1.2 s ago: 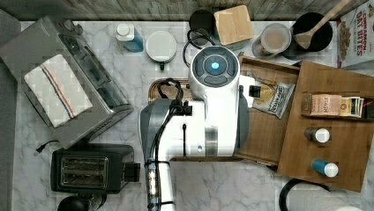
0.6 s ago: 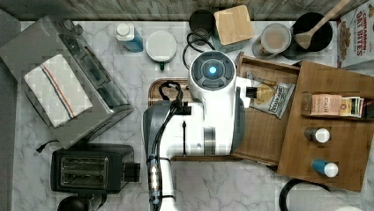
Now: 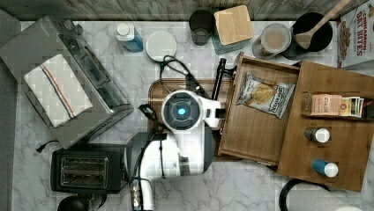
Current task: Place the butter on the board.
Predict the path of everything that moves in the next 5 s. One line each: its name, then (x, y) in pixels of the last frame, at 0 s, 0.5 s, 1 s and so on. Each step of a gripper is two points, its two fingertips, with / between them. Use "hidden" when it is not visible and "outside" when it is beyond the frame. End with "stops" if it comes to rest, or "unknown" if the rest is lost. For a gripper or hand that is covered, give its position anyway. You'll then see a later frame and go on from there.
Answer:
gripper: (188, 112)/(185, 108) (170, 131)/(167, 128) (173, 140)/(170, 137) (176, 143)/(165, 131) (178, 144)/(162, 127) stops

